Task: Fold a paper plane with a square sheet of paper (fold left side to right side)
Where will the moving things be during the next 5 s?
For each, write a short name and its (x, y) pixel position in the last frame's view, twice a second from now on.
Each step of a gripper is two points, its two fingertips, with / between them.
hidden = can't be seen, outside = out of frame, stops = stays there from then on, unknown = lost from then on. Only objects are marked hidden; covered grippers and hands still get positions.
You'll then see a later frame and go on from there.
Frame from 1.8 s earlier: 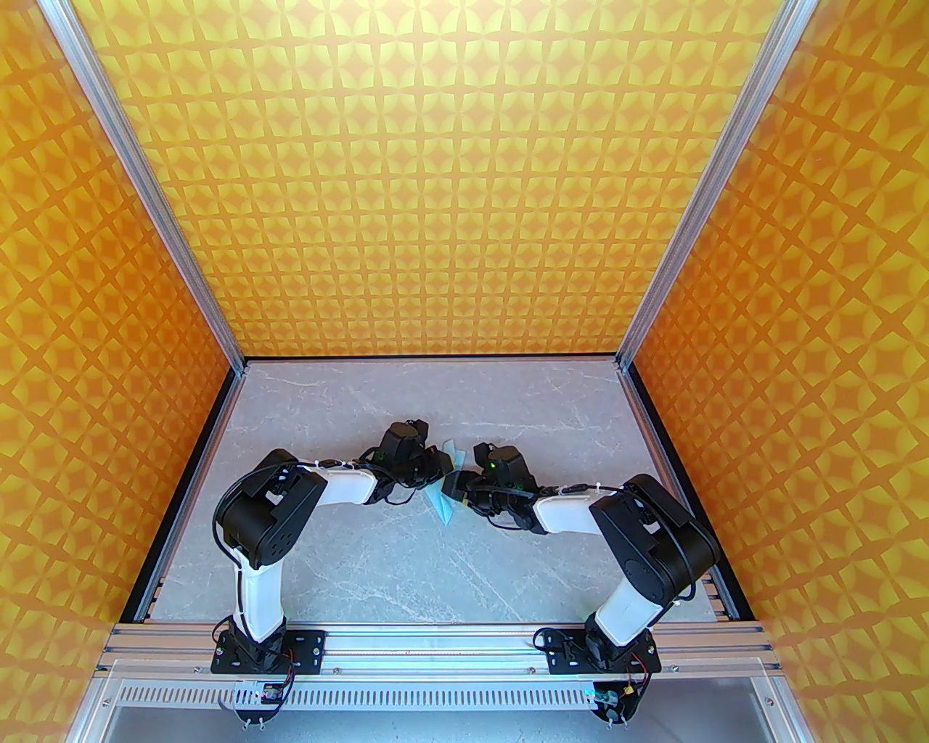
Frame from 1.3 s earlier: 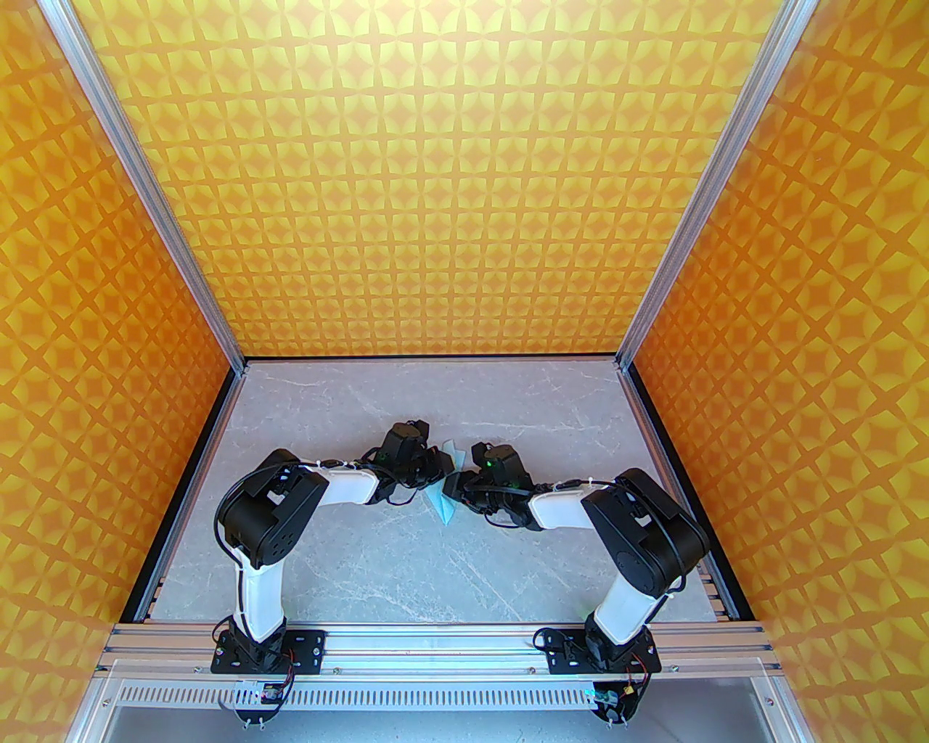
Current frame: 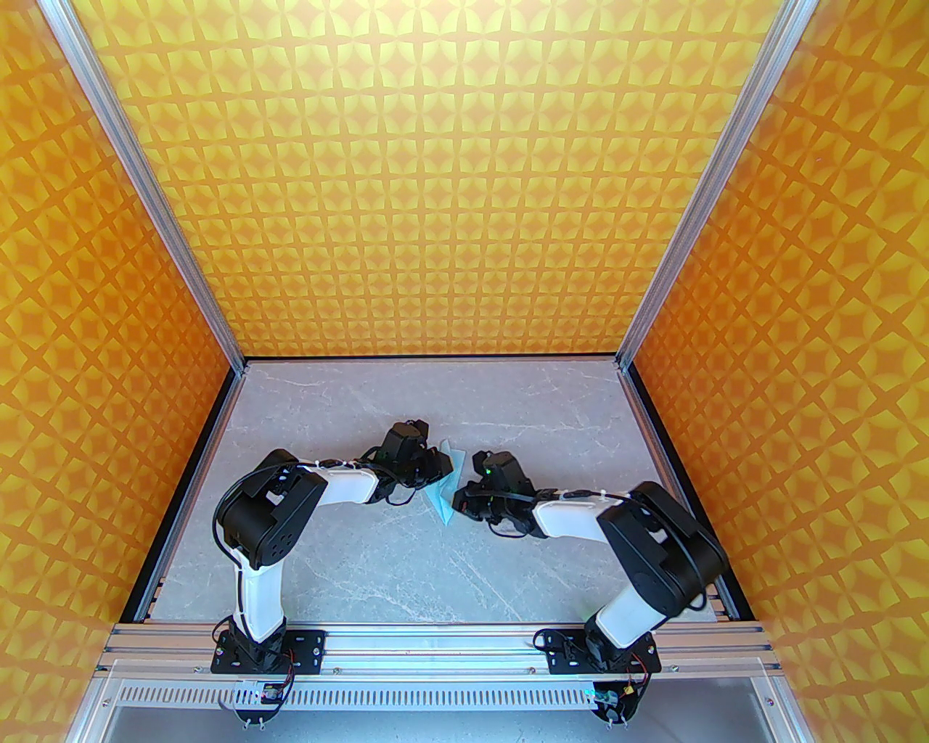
left gripper: (449, 467)/(449, 472) (449, 467)/(449, 472) (449, 467)/(449, 472) (449, 467)/(449, 472) (445, 470)/(445, 474) (444, 469)/(444, 473) (444, 467)/(444, 472) (443, 466)/(443, 470) (433, 455)/(433, 460) (423, 443)/(423, 449) (416, 454)/(416, 460)
right gripper: (454, 501)/(454, 506) (447, 504)/(447, 509) (445, 501)/(445, 507) (443, 499)/(443, 505) (442, 493)/(442, 499) (438, 499)/(438, 505) (440, 498)/(440, 504) (438, 489)/(438, 495) (436, 486)/(436, 492) stops

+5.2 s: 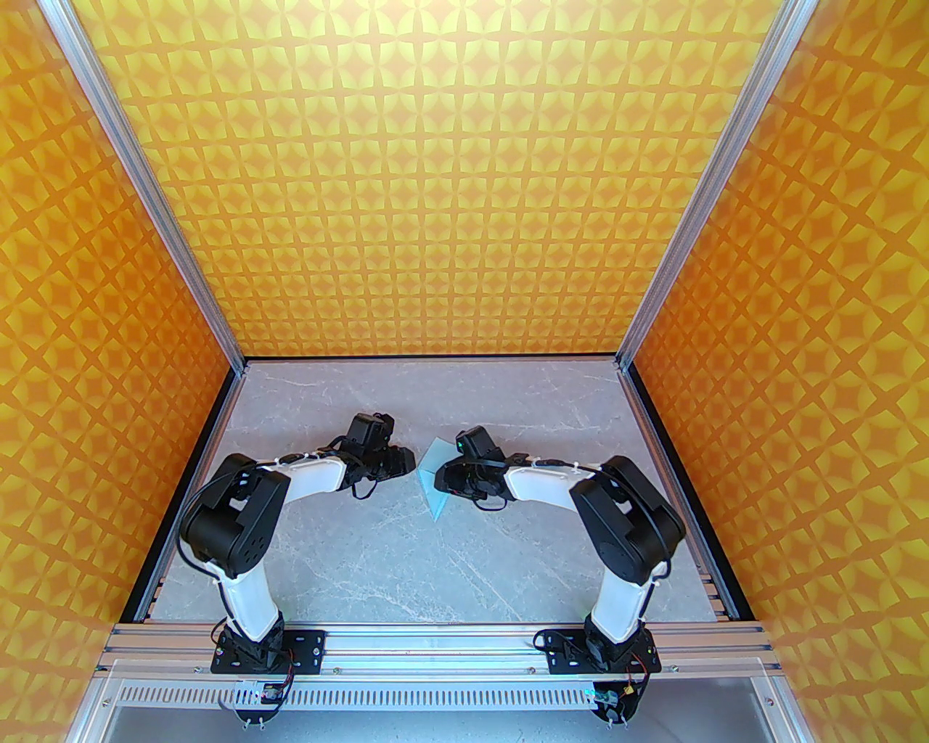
left gripper: (414, 461)/(414, 467) (422, 465)/(422, 471) (430, 469)/(430, 475) (428, 478)/(428, 484) (427, 487)/(427, 493) (428, 487)/(428, 492) (429, 483)/(429, 489) (430, 480)/(430, 486) (433, 482)/(433, 487) stops
right gripper: (436, 480)/(436, 486) (439, 481)/(439, 487) (443, 482)/(443, 488) (443, 489)/(443, 495) (444, 496)/(444, 502) stops

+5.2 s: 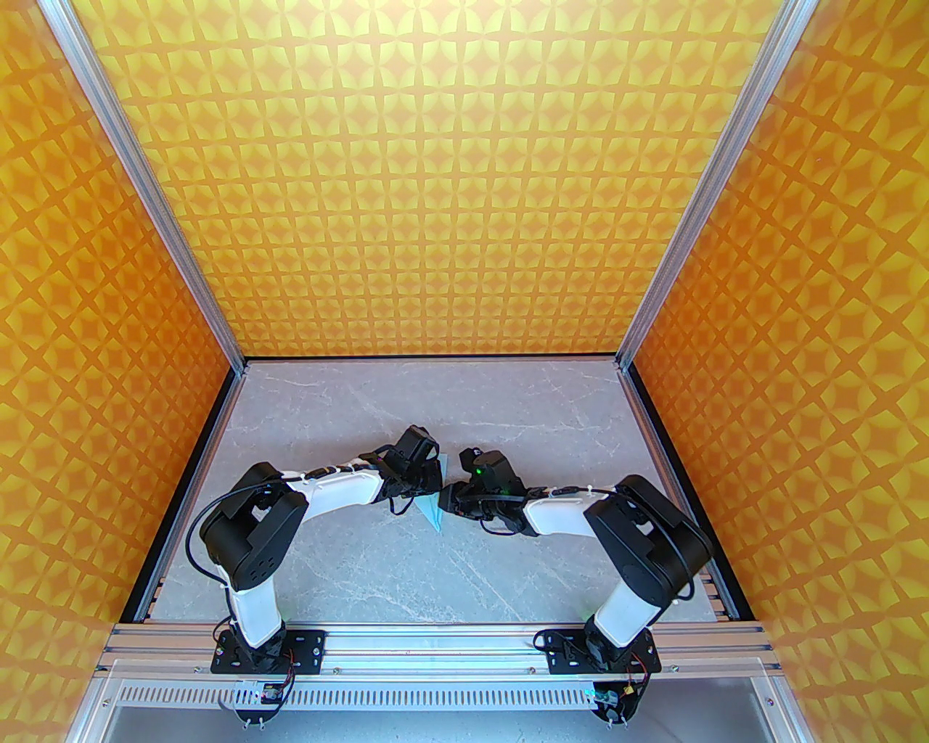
left gripper: (438, 483)/(438, 489) (438, 480)/(438, 486) (443, 478)/(443, 484) (441, 476)/(441, 482) (437, 474)/(437, 480) (433, 476)/(433, 482) (430, 491)/(430, 496) (431, 507)/(431, 513) (436, 507)/(436, 513) (438, 510)/(438, 516) (437, 499)/(437, 504)

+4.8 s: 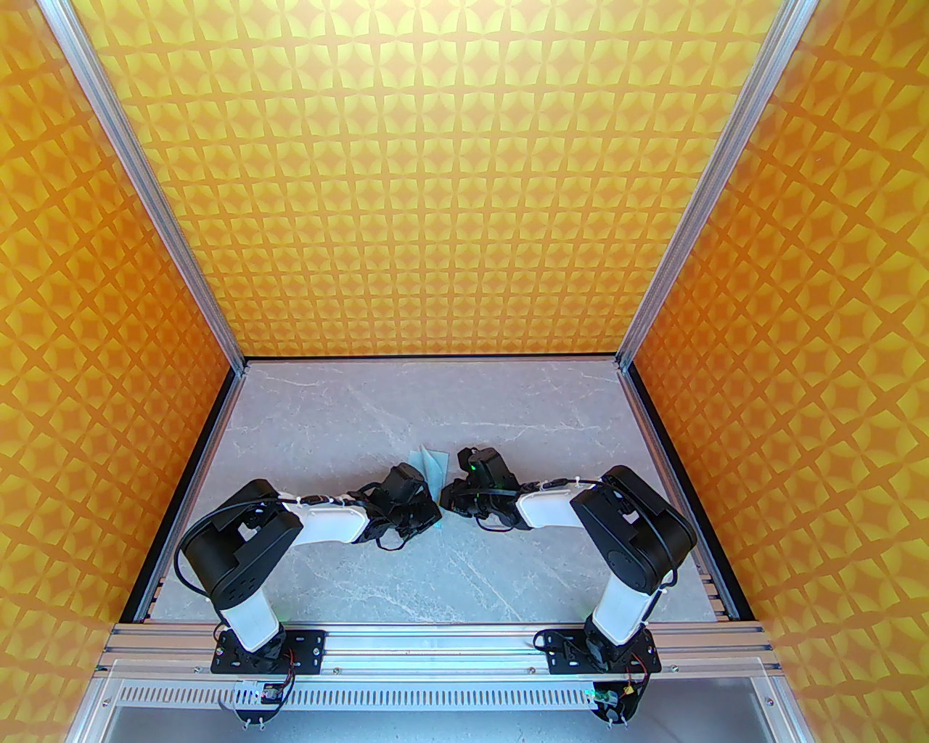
left gripper: (438, 511)/(438, 517) (436, 480)/(436, 486) (430, 476)/(430, 480) (430, 479)/(430, 483) (430, 480)/(430, 484) (431, 480)/(431, 485) (434, 480)/(434, 485) (435, 472)/(435, 478) (434, 469)/(434, 475) stops

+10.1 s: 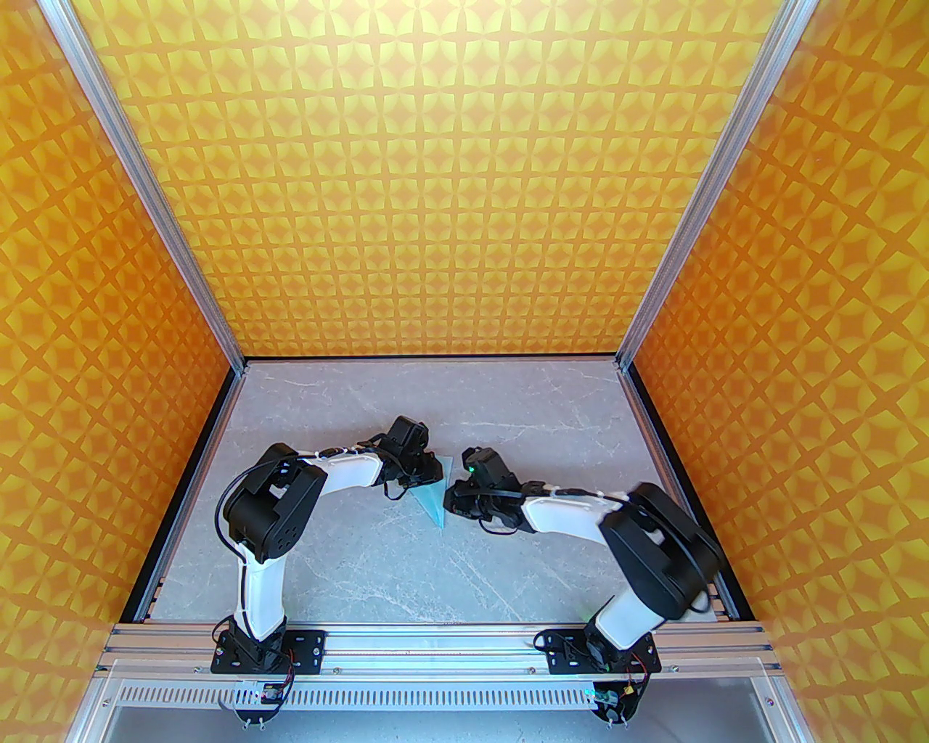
right gripper: (446, 501)/(446, 506) (436, 499)/(436, 505) (437, 502)/(437, 508) (439, 524)/(439, 530) (439, 515)/(439, 521) (437, 506)/(437, 512) (437, 509)/(437, 515) (439, 513)/(439, 519) (437, 513)/(437, 519) (432, 509)/(432, 515) (430, 508)/(430, 514)

